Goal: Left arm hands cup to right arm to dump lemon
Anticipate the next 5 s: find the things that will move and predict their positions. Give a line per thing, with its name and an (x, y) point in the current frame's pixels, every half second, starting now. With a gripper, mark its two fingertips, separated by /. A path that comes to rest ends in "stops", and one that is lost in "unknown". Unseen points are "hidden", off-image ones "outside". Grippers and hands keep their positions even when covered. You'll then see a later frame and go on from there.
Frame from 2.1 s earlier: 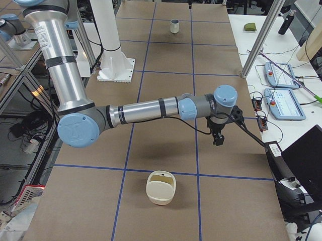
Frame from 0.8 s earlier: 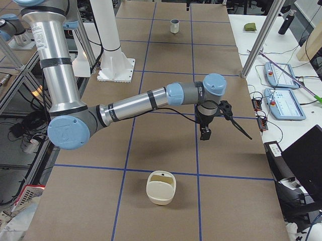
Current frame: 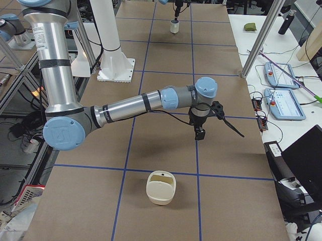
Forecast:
white mug: (175, 26) (175, 26) (175, 26) (181, 30) (192, 37) (199, 46) (201, 53) (198, 57) (194, 60) (190, 63) (187, 65)
robot's left gripper: (179, 16)/(177, 20) (176, 19)/(174, 23) (175, 22)/(175, 23) (182, 23)/(182, 24) (191, 32)/(191, 32) (197, 44)/(197, 44) (197, 48)/(198, 48) (193, 53)/(193, 53) (187, 57)/(187, 57) (182, 60)/(183, 60) (181, 60)/(182, 60)
robot's right gripper: (191, 124)/(197, 139) (190, 124)/(196, 139) (190, 124)/(195, 138) (191, 118)/(196, 132) (196, 98)/(200, 112) (198, 76)/(201, 88) (188, 67)/(192, 77) (181, 61)/(184, 70) stops

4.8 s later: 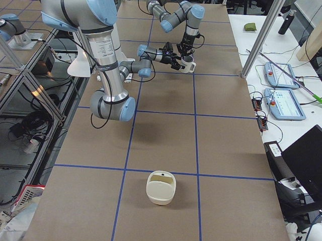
white mug: (188, 65) (187, 65) (186, 65) (185, 65) (185, 67) (187, 71) (189, 77) (187, 104) (182, 126) (173, 140) (170, 148)
yellow-green lemon: hidden hidden hidden hidden hidden hidden hidden hidden (180, 128) (173, 139) hidden
robot's left gripper: (182, 60)/(182, 60) (180, 60)/(181, 60) (179, 60)/(180, 61) (179, 59)/(181, 60) (182, 47)/(193, 51) (188, 41)/(200, 44) (192, 37)/(203, 40) (197, 34)/(207, 38) (200, 33)/(209, 36) stops
robot's right gripper: (183, 60)/(185, 68) (183, 61)/(185, 69) (183, 62)/(185, 69) (183, 64)/(185, 71) (182, 64)/(184, 71) (182, 62)/(185, 70) (186, 73)/(189, 82) (189, 96)/(193, 107) (181, 121)/(183, 136) (165, 143)/(165, 159) (159, 155)/(157, 169)

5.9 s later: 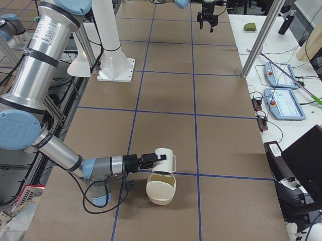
white mug: (164, 161) (163, 162) (162, 163) (163, 161) (174, 146) (184, 130) (195, 112) (200, 88) (201, 65) (195, 60) (189, 55)
robot's left gripper: (202, 30)/(212, 33) (204, 25)/(213, 29) (204, 24)/(213, 28) (204, 24)/(213, 28) (203, 25)/(212, 30) (203, 26)/(212, 30) (204, 26)/(212, 31) (207, 24)/(215, 30) (207, 22)/(213, 29) (202, 23)/(205, 30) (192, 29)/(194, 35)
robot's right gripper: (167, 157)/(164, 162) (166, 161)/(163, 160) (164, 166)/(161, 160) (164, 164)/(161, 158) (171, 148)/(165, 145) (187, 130)/(180, 131) (199, 105)/(194, 114) (205, 73)/(203, 85) (196, 57)/(197, 67) (184, 50)/(188, 58) (182, 49)/(186, 56)

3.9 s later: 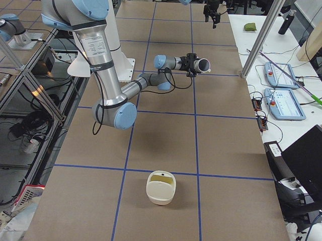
white mug: (202, 66) (196, 61) (190, 56) (184, 51) (178, 51) (176, 50) (176, 49) (178, 49) stops
robot's left gripper: (207, 23)/(214, 29) (203, 22)/(207, 30) (194, 28)/(197, 34) (181, 34)/(182, 40) (179, 37)/(181, 42) (180, 39)/(181, 44) (180, 40)/(181, 44) (179, 39)/(180, 44) (178, 41)/(178, 45) stops
robot's right gripper: (198, 58)/(199, 69) (186, 51)/(189, 59) (182, 49)/(186, 56) (180, 49)/(183, 56) (175, 50)/(178, 57) (174, 49)/(177, 55) (174, 48)/(178, 54) (176, 48)/(179, 54) stops

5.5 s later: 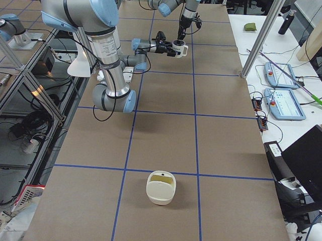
white mug: (180, 49) (180, 48) (181, 46) (183, 39) (186, 33) (184, 31) (182, 29) (180, 28) stops
robot's left gripper: (178, 43)/(179, 44) (178, 43)/(179, 44) (179, 42)/(179, 43) (183, 36)/(183, 36) (185, 26)/(185, 27) (185, 20)/(185, 20) (182, 21)/(182, 21) (181, 23)/(181, 23) (181, 17)/(180, 20) (186, 8)/(184, 12) (188, 2)/(186, 7)
robot's right gripper: (177, 48)/(181, 54) (177, 47)/(180, 54) (174, 52)/(177, 59) (172, 60)/(175, 66) (185, 68)/(189, 74) (202, 84)/(207, 92) (213, 95)/(218, 106) (212, 101)/(216, 113) (209, 101)/(212, 113) (204, 109)/(206, 123) (193, 130)/(195, 146)

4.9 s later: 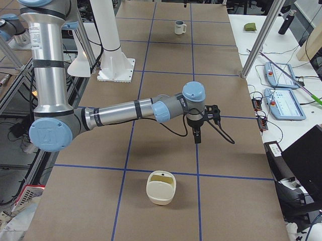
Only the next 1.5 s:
robot's left gripper: (187, 4)/(186, 8) outside/(187, 3) outside outside
robot's right gripper: (195, 126)/(198, 141) (186, 139)/(186, 155) stops

